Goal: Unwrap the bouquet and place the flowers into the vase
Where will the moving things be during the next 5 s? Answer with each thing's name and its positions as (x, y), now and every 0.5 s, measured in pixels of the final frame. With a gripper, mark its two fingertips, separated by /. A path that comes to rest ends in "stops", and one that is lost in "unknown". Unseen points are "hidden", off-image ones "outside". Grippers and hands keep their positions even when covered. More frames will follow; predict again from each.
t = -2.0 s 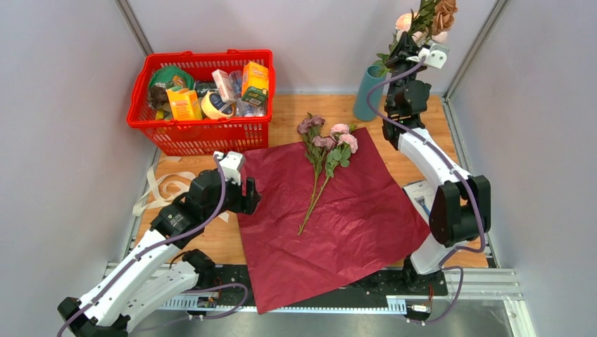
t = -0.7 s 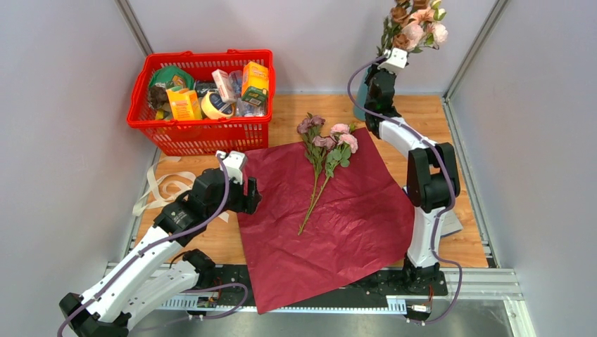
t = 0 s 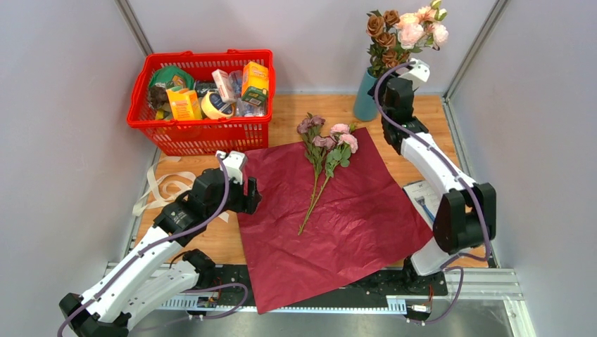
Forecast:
pink rose stem: (335, 158) (335, 158) (335, 158) (335, 158) (335, 158) (334, 158) (340, 146) (364, 114) (402, 70) (432, 35) (441, 25)
robot's right gripper: (379, 81)/(392, 89) (358, 142)/(367, 149) (338, 169)/(345, 174) (333, 165)/(340, 170) (331, 166)/(336, 170) (331, 165)/(332, 167) (336, 158)/(336, 158) (352, 131)/(352, 131) (393, 74)/(393, 74) (419, 47)/(419, 47) (430, 37)/(430, 37)

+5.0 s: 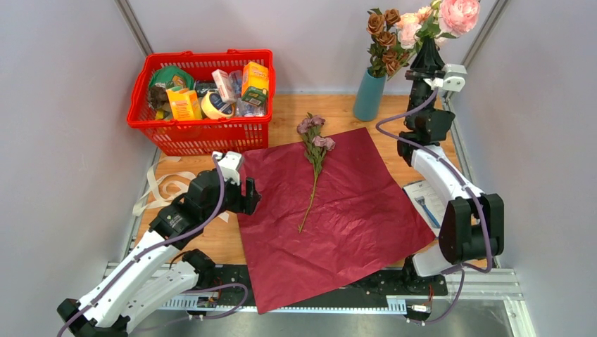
brown rose stem: (383, 48) (379, 47) (374, 46) (370, 45) stops
pink rose stem: (442, 25) (427, 29) (411, 32) (397, 38) (387, 50) (382, 58) stops
robot's left gripper: (240, 189)/(260, 195) (241, 189)/(260, 196) (241, 189)/(260, 196) (241, 189)/(260, 196) (241, 190)/(260, 196) (241, 190)/(261, 196) (254, 195)/(271, 200) (288, 206)/(301, 211) (299, 213)/(310, 217) (305, 211)/(312, 214) (310, 211)/(311, 212)
robot's right gripper: (430, 37)/(430, 37) (419, 32)/(419, 32) (402, 37)/(402, 37) (390, 53)/(390, 53) (379, 78)/(388, 80) (376, 103)/(398, 110) (365, 148)/(386, 151) (357, 169)/(376, 169) (358, 169)/(378, 170) (354, 174)/(373, 177) (355, 173)/(373, 176)

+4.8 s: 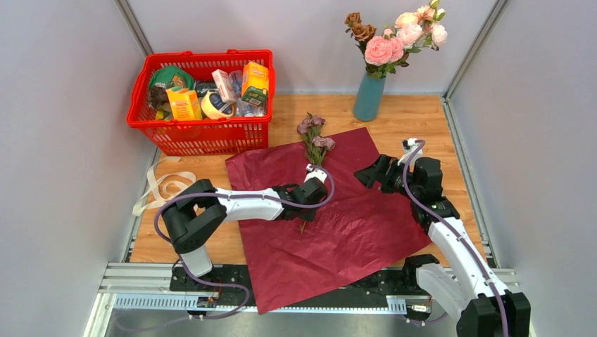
mauve rose stem: (314, 154) (315, 156) (316, 158) (317, 161) (316, 160) (316, 156) (361, 105) (411, 67) (452, 38) (433, 34) (415, 36)
robot's left gripper: (309, 211)/(313, 213) (309, 212)/(309, 212) (307, 212)/(307, 212) (305, 221)/(305, 221) (304, 222)/(304, 222) (302, 219)/(302, 219) (283, 213)/(298, 221) (271, 195)/(288, 205) (257, 193)/(274, 206) (250, 191)/(268, 202) (248, 190)/(267, 201)
robot's right gripper: (355, 173)/(374, 176) (354, 174)/(372, 177) (344, 181)/(355, 187) (325, 181)/(332, 186) (315, 177)/(319, 180) (314, 172)/(314, 172) (342, 130)/(342, 130) (412, 90)/(412, 90) (431, 58)/(431, 58) (427, 31)/(427, 31) (402, 48)/(402, 48)

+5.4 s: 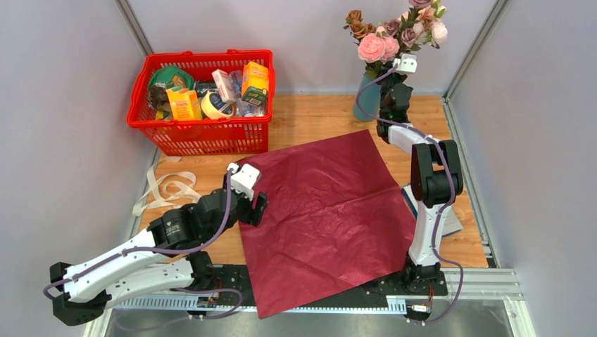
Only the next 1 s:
robot's right gripper: (389, 57)/(391, 57) (386, 59)/(406, 64) (372, 103)/(398, 109)

